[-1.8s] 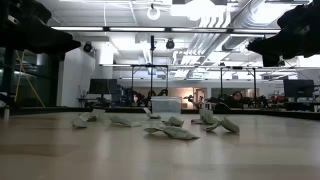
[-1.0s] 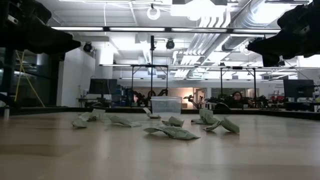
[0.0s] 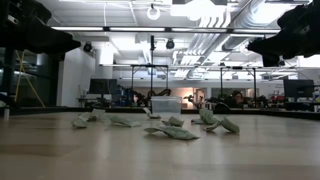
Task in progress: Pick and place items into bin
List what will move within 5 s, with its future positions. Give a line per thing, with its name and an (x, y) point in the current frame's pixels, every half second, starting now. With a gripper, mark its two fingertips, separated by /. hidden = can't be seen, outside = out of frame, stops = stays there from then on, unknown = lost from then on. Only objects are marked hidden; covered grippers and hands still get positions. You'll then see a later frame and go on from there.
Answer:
robot's left gripper: (80, 46)/(71, 38) (80, 46)/(71, 38) (80, 46)/(71, 38) (80, 46)/(71, 38) (80, 46)/(72, 38) (81, 46)/(73, 39) (82, 46)/(75, 37) (83, 46)/(77, 37) stops
robot's right gripper: (249, 47)/(249, 48) (249, 47)/(249, 48) (249, 47)/(249, 48) (248, 36)/(248, 37) (246, 38)/(245, 39) (243, 43)/(239, 48) (233, 43)/(230, 49) (205, 46)/(205, 50) (200, 77)/(196, 82) (202, 113)/(198, 114) (202, 114)/(199, 115)

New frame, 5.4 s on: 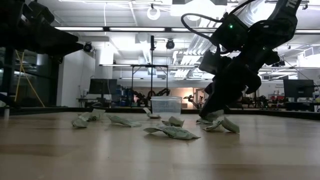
folded dollar bill: (208, 117) (175, 74) (165, 89) (169, 102) (172, 109) stops
crumpled dollar bill: (218, 120) (222, 120) (222, 120) (222, 120) (222, 120) (222, 120) (222, 120) (223, 121) (225, 122) (253, 106) (313, 71)
robot's right gripper: (200, 114)/(200, 115) (170, 70)/(170, 70) (161, 84)/(161, 84) (162, 90)/(163, 89) (169, 68)/(168, 74) (217, 96)/(212, 97) (224, 116)/(219, 114) (223, 119)/(218, 117) (224, 122)/(221, 121) (249, 104)/(249, 104) outside

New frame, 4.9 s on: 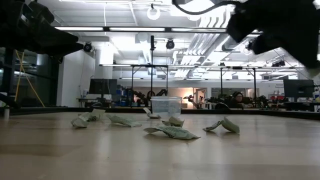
arched dollar bill: (223, 125) (223, 125) (223, 125) (223, 125) (223, 125) (223, 126) (216, 124) (200, 117) (159, 85) (166, 97) (166, 109)
robot's right gripper: (316, 67)/(316, 67) outside outside outside (197, 82)/(196, 86) (220, 108)/(213, 114) (223, 126)/(214, 125) (204, 118)/(203, 118) (157, 83)/(157, 83) (163, 93)/(163, 92) (146, 76)/(148, 78)

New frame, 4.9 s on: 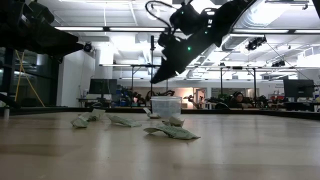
curled dollar bill: (151, 114) (153, 114) (154, 115) (155, 115) (154, 115) (154, 115) (155, 102) (158, 82) (166, 93) (169, 106) (169, 106)
robot's right gripper: (150, 81)/(153, 82) (143, 92)/(144, 88) (143, 110)/(145, 102) (145, 115)/(147, 107) (143, 114)/(145, 108) (145, 113)/(146, 109) (145, 101)/(145, 101) (158, 76)/(158, 76) (164, 87)/(165, 87) (149, 79)/(148, 79) (172, 101)/(167, 100)

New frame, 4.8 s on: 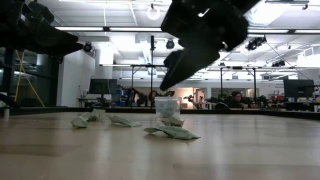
robot's right gripper: (170, 79)/(162, 86) (173, 116)/(168, 114) (175, 123)/(170, 120) (180, 124)/(178, 123) (271, 77)/(271, 78) outside outside (292, 23)/(285, 37) (193, 80)/(184, 92) (174, 108)/(169, 116) (171, 124)/(167, 131)

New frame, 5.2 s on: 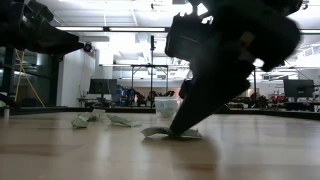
wavy dollar bill: (171, 132) (179, 134) (278, 87) hidden hidden hidden hidden hidden hidden hidden hidden
robot's right gripper: (186, 138)/(181, 141) (196, 150)/(196, 150) (283, 83)/(283, 83) outside outside outside (177, 68)/(177, 69) (182, 42)/(183, 43) (231, 39)/(231, 39) (251, 33)/(250, 33) (248, 43)/(248, 43)

